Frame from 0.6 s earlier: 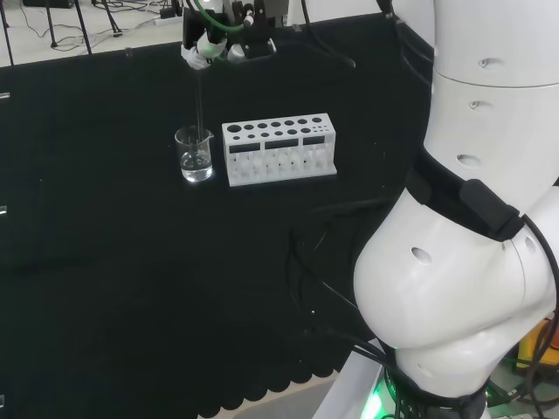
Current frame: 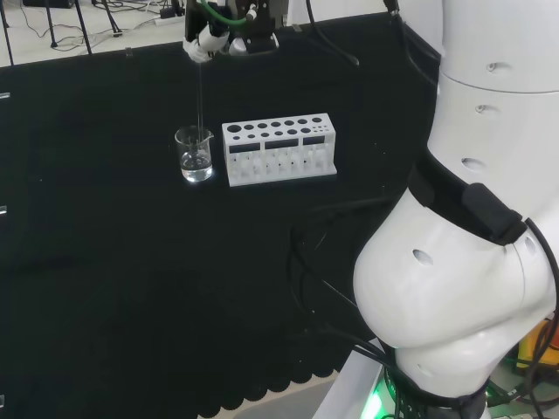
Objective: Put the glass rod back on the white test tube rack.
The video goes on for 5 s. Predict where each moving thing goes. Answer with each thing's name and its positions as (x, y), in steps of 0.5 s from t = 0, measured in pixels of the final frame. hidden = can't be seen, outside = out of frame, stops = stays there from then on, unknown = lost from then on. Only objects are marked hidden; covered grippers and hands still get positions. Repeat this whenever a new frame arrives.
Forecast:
glass rod: (200, 99) (222, 88) (245, 78) (267, 67) (275, 73) (278, 79) (277, 88) (278, 101) (280, 104) (280, 107) (280, 110)
robot's hand: (206, 56) (210, 28) (244, 20) (278, 23) (285, 32) (289, 34) (286, 45) (287, 57) (289, 63) (288, 61) (288, 68)

